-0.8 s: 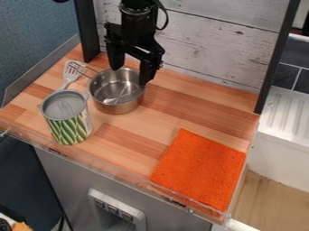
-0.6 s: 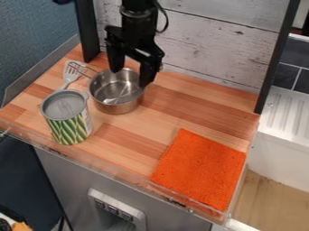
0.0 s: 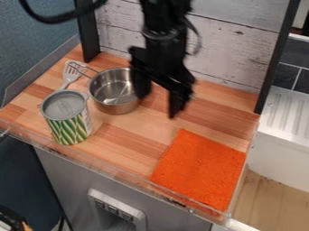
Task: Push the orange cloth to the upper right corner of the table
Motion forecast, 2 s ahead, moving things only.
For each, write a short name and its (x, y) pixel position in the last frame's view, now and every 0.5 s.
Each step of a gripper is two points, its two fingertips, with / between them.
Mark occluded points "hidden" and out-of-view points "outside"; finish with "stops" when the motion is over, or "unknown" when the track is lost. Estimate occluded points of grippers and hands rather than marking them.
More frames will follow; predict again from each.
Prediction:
orange cloth: (200, 169) (201, 168) (204, 161) (205, 144) (204, 120)
black robot gripper: (142, 98)/(172, 117) (168, 149)/(201, 172) (180, 154)/(212, 175) (184, 141)/(216, 159) (184, 116)/(214, 131)

